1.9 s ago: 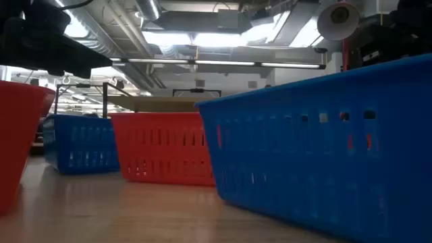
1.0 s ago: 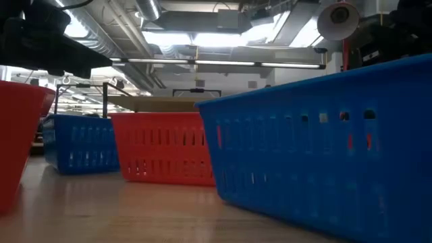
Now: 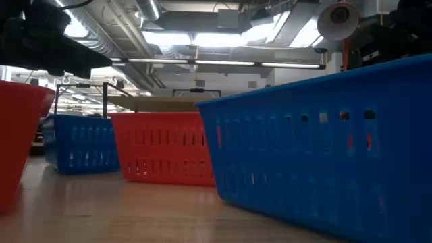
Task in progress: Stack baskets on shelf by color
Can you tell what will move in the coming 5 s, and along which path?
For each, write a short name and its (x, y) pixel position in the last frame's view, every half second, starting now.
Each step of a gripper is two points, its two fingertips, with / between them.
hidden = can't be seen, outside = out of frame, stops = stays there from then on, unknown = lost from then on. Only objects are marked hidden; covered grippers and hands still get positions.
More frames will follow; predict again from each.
red plastic basket: hidden hidden hidden hidden hidden hidden hidden hidden (346, 130) (296, 59) (250, 64)
robot's left gripper: (109, 60)/(105, 58) (109, 60)/(105, 58) (109, 51)/(104, 46) (108, 14)/(103, 6) (106, 7)/(102, 0) stops
robot's right gripper: (391, 23)/(370, 35) (391, 23)/(370, 35) (391, 22)/(370, 34) outside (333, 38)/(330, 49) (368, 138)/(367, 139) (358, 139)/(358, 139) (376, 148)/(376, 145) (375, 160)/(376, 159) (290, 57)/(290, 57) (244, 57)/(244, 57)

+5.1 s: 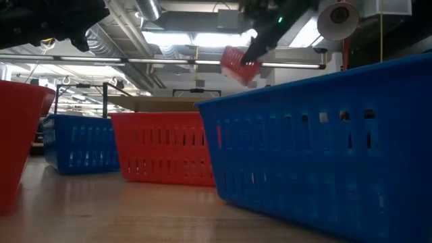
red plastic basket: (240, 65) (240, 83) stops
blue plastic basket: (85, 144) (85, 144) (85, 144) (85, 144) (85, 144) (85, 144) (85, 144) (82, 144) (65, 144) (64, 144) (69, 137)
robot's left gripper: (107, 9)/(103, 3) (107, 9)/(103, 3) (108, 12)/(104, 6) (108, 11)/(104, 6) (108, 11)/(104, 6) (117, 26)/(112, 17) (124, 47)/(121, 33) (122, 113)/(123, 104) (127, 106)/(130, 99) (94, 120)/(99, 118) (89, 145)/(95, 146)
robot's right gripper: (240, 70)/(240, 70) (241, 87)/(241, 87) (243, 88)/(244, 89) (233, 79)/(234, 79) (258, 27)/(256, 36) (340, 59)/(334, 69) (354, 60)/(348, 66) (344, 34)/(339, 39) stops

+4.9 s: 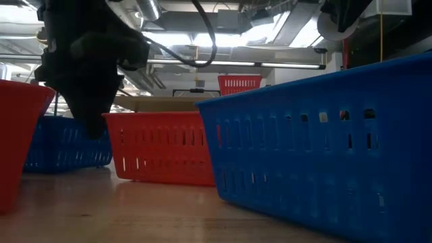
blue plastic basket: (64, 144) (88, 107) (112, 71) (132, 45) (136, 63) (140, 81) (141, 85) stops
robot's left gripper: (91, 138)/(97, 139) (88, 114)/(88, 114) (131, 16)/(131, 16) (131, 44)/(131, 44) (137, 78)/(137, 78) (137, 86)/(136, 86) (142, 72)/(140, 72) (131, 49)/(130, 48) (102, 30)/(101, 27) (94, 18)/(94, 15) (94, 18)/(94, 15)
robot's right gripper: (347, 32)/(341, 37) (345, 32)/(339, 36) (322, 21)/(316, 26) (295, 15)/(292, 19) (284, 11)/(283, 15) (284, 11)/(283, 15) (284, 11)/(283, 15) (273, 15)/(273, 19) (232, 94)/(228, 94) (231, 138)/(226, 136) (223, 146)/(218, 143)

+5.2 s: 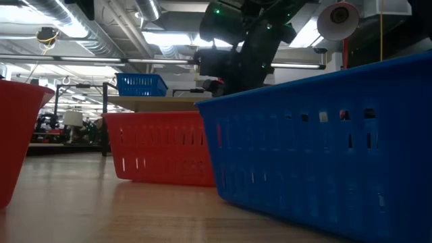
black plastic basket: hidden (170, 63) (176, 67) (185, 73) (195, 80) (195, 83) (194, 85) stops
red plastic basket: (172, 148) (165, 147) (161, 147) stops
robot's left gripper: (94, 18)/(94, 15) (95, 19)/(95, 16) (95, 19)/(94, 17) (92, 4)/(91, 1) stops
robot's right gripper: (220, 147)/(216, 144) (210, 100)/(210, 100) (186, 4)/(186, 4) (195, 54)/(195, 54) (196, 76)/(197, 76) (195, 79)/(196, 79) (190, 77)/(193, 77) (185, 60)/(188, 60) (183, 75)/(186, 75) (179, 86)/(182, 85) (182, 86)/(186, 85)

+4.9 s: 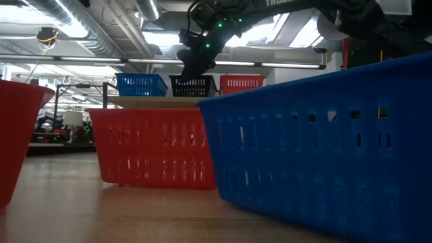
red plastic basket: (161, 147) (161, 147) (161, 147) (161, 147) (161, 147) (161, 147) (161, 147) (161, 147) (161, 147) (175, 97) (201, 45)
robot's left gripper: (91, 5)/(90, 2) (91, 5)/(90, 2) (91, 5)/(90, 2) (91, 5)/(90, 2) (90, 2)/outside (89, 43)/(88, 37) (81, 16)/(76, 7) (90, 19)/(86, 11) stops
robot's right gripper: (181, 85)/(184, 84) (184, 87)/(187, 86) (180, 92)/(183, 91) (189, 75)/(193, 74) (248, 18)/(249, 26) (270, 18)/(264, 31) (173, 7)/(176, 25) (148, 86)/(154, 93) (156, 113)/(161, 118) (163, 155)/(168, 155) (195, 17)/(195, 17)

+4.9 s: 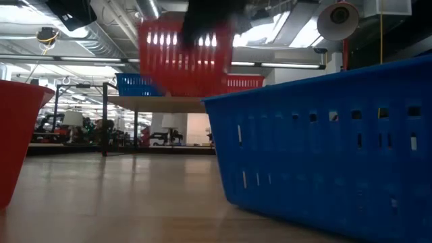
red plastic basket: (186, 57) (246, 20) (248, 65) (242, 61) (244, 63) (242, 68) (242, 74) (242, 84) stops
robot's left gripper: (89, 19)/(85, 12) (102, 24)/(99, 18) (114, 28)/(112, 24) (115, 28)/(113, 24) (115, 28)/(114, 24) (115, 28)/(114, 24) (115, 28)/(114, 24) (115, 28)/(114, 24) (115, 28)/(113, 24) (120, 21)/(118, 17) (120, 21)/(118, 16)
robot's right gripper: (183, 49)/(183, 50) (257, 34)/(257, 34) (246, 66)/(246, 66) (242, 61)/(242, 61) (244, 65)/(244, 65) (242, 70)/(242, 70) (242, 68)/(241, 69) (242, 44)/(242, 47) (322, 54)/(314, 65) (275, 138)/(274, 138) (194, 90)/(194, 93)

